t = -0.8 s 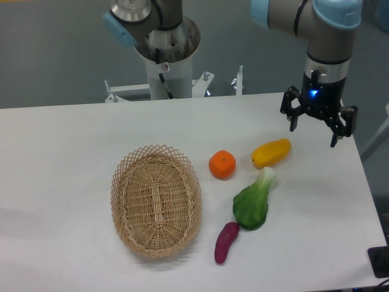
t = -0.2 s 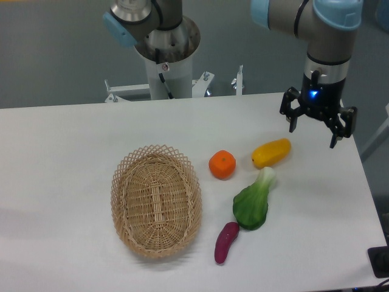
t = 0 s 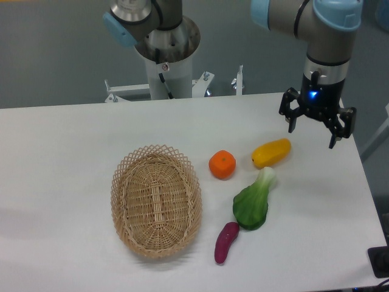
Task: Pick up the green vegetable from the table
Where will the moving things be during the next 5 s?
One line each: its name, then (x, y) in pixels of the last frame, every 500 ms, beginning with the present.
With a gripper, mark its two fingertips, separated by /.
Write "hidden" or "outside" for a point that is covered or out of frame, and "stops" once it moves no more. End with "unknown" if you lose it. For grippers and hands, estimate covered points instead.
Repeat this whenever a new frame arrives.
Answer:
green bok choy: (253, 202) (253, 202) (253, 202) (253, 202) (253, 202) (253, 202) (254, 202) (255, 204) (265, 205) (283, 206) (279, 205)
gripper: (330, 145)/(293, 131) (323, 148)/(287, 133) (305, 177)/(271, 164) (290, 185)/(261, 167) (279, 183)/(252, 166) (274, 186)/(248, 169) (273, 185)/(254, 174) (270, 184)/(260, 178) (278, 185)/(267, 179) (303, 183)/(289, 178) (294, 184)/(279, 180)

